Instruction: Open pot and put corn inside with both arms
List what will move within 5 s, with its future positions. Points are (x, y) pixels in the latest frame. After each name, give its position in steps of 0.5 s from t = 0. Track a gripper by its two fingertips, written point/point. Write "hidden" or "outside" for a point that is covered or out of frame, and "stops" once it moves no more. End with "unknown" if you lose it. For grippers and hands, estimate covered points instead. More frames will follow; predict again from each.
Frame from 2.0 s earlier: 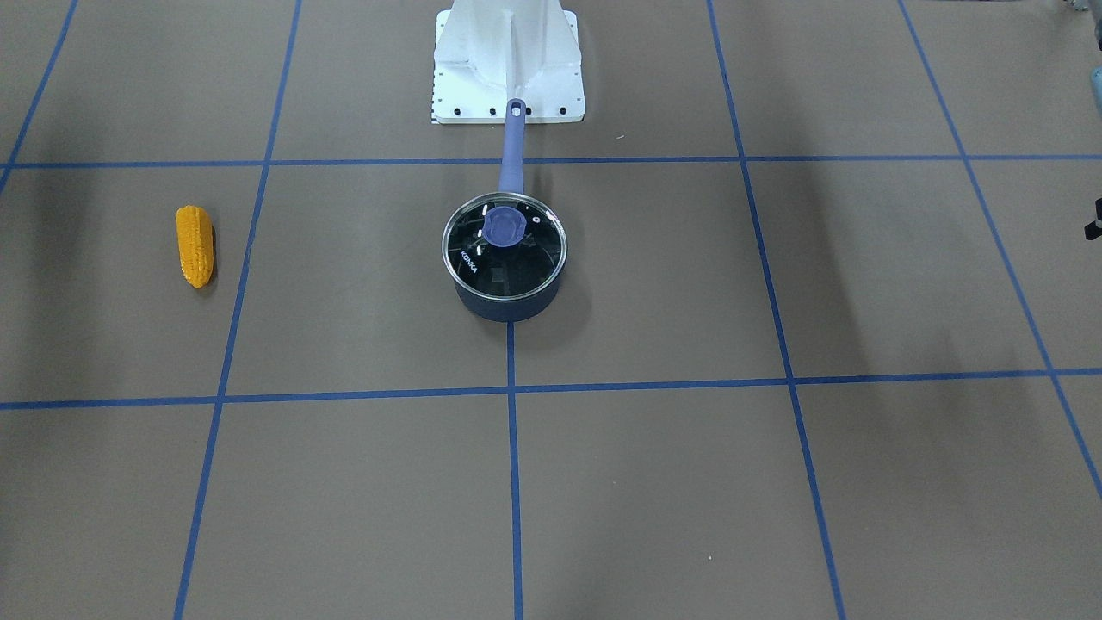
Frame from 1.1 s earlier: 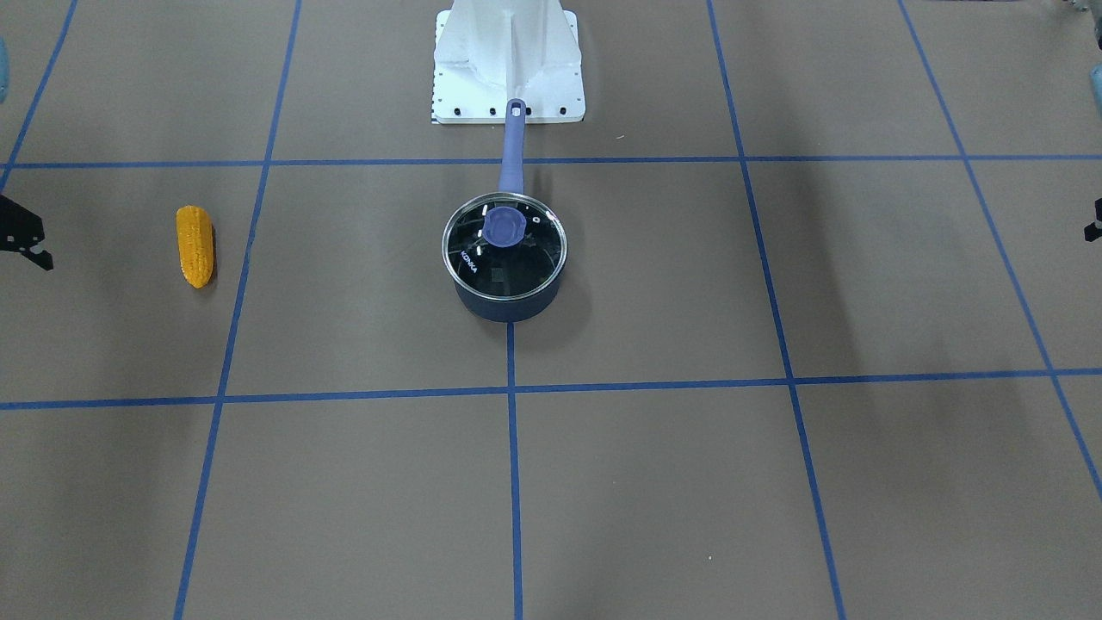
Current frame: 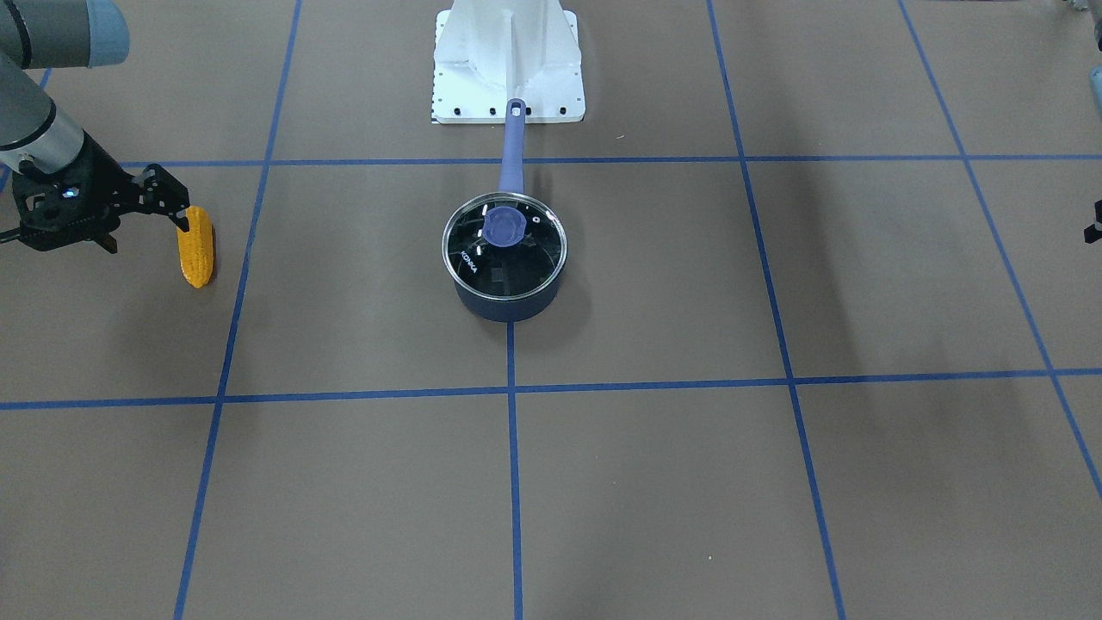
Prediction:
yellow corn cob: (196, 246) (196, 246) (196, 246) (196, 246) (198, 246) (200, 246) (198, 249) (191, 255) (191, 260) (191, 265) (198, 275)
robot's left gripper: outside/(1090, 248) outside/(1090, 248) outside/(1090, 248) outside/(1090, 248) outside/(1090, 248) outside/(1090, 250) outside/(1083, 267) outside/(1054, 259) (992, 280)/(924, 277) (783, 262)/(716, 261) (678, 241)/(611, 235)
robot's right gripper: (191, 236)/(125, 254) (196, 235)/(132, 253) (216, 227)/(156, 247) (221, 228)/(164, 247) (223, 228)/(173, 245) (219, 230)/(180, 244) (213, 233)/(183, 245) (202, 238)/(176, 249) (196, 240)/(171, 250) (203, 247)/(177, 258) (214, 261)/(187, 273)

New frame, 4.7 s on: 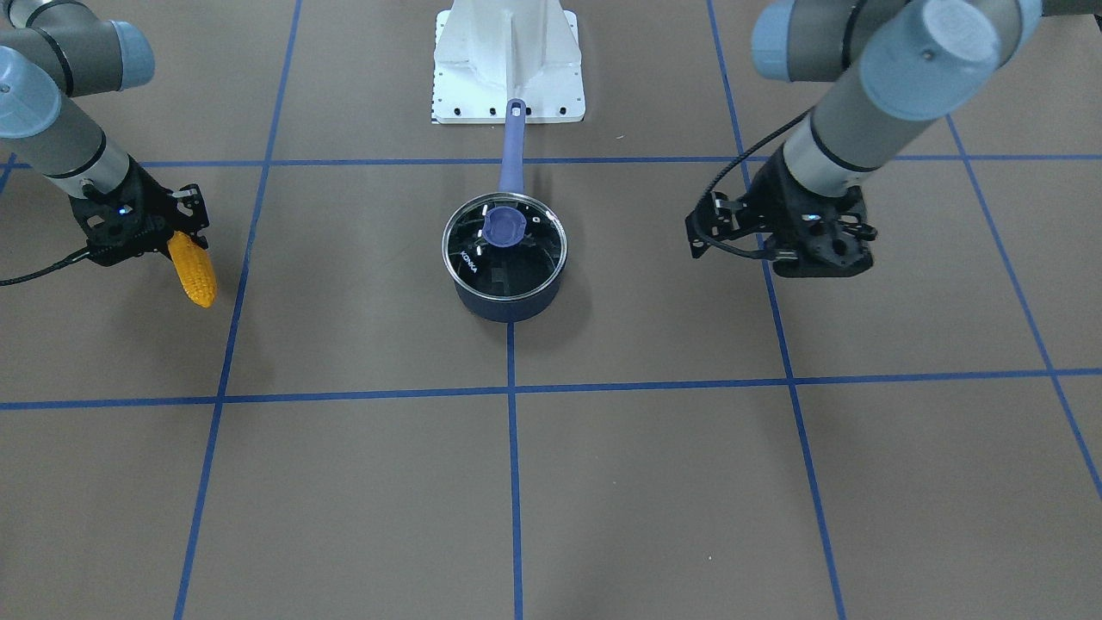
yellow corn cob: (191, 267) (206, 282) (215, 293) (215, 293) (215, 293) (215, 293) (214, 293) (226, 291) (247, 288) (269, 286) (320, 278)
glass lid with blue knob: (504, 243) (504, 243) (504, 243) (504, 243) (504, 243) (504, 243) (504, 243) (505, 243) (507, 244) (509, 244) (536, 250)
robot's left gripper: (719, 251)/(652, 248) (640, 236)/(572, 226) (566, 231)/(498, 216) (536, 238)/(471, 224) (535, 248)/(471, 235) (537, 248)/(474, 235) (536, 243)/(474, 231) (525, 241)/(481, 232) (522, 238)/(481, 230) (525, 231)/(484, 222) (551, 240)/(509, 229)
robot's right gripper: (208, 253)/(181, 264) (223, 267)/(195, 279) (230, 269)/(202, 281) (230, 269)/(201, 281) (230, 269)/(201, 281) (229, 269)/(201, 281) (228, 270)/(200, 282) (228, 270)/(199, 282) (228, 270)/(200, 282) (249, 268)/(221, 281) (339, 245)/(313, 261)

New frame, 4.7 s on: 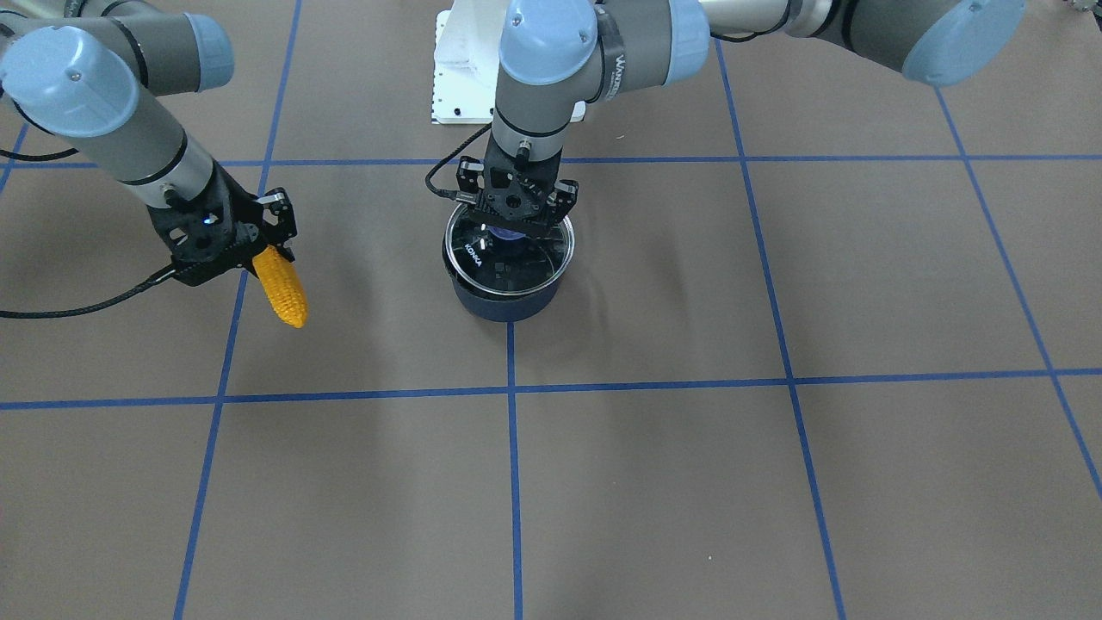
yellow corn cob: (279, 284) (360, 272) (441, 261) (506, 252) (513, 255) stops
glass lid with blue knob: (510, 245) (560, 255) (611, 266) (666, 275) (737, 279) (797, 284) (821, 289) (845, 295) (843, 297) stops
robot's left gripper: (531, 234)/(490, 224) (577, 247)/(536, 236) (641, 259)/(599, 246) (685, 271)/(644, 257) (756, 286)/(716, 272) (826, 284)/(788, 270) (862, 285)/(825, 271) (873, 297)/(837, 283) (875, 300)/(835, 284) (893, 302)/(838, 279) (971, 312)/(910, 292)
robot's right gripper: (289, 260)/(261, 274) (382, 233)/(357, 250) (467, 215)/(445, 234) (509, 201)/(477, 232) (516, 199)/(469, 246) (502, 216)/(452, 263) (468, 236)/(418, 283) (453, 243)/(403, 290) (451, 244)/(401, 291) (446, 248)/(394, 295) (379, 279)/(316, 323)

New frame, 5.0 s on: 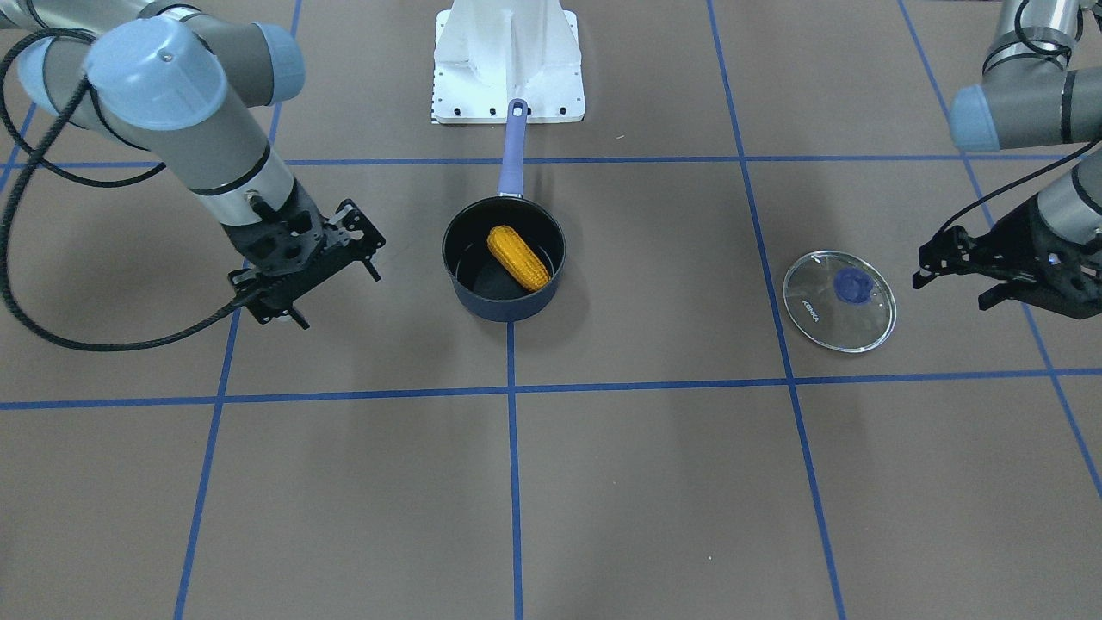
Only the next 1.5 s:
robot's left gripper: (977, 312)/(915, 292) (1077, 301)/(1011, 282) outside/(1068, 268) outside/(1072, 270)
robot's right gripper: (373, 281)/(309, 324) (212, 327)/(130, 362) (31, 323)/outside outside

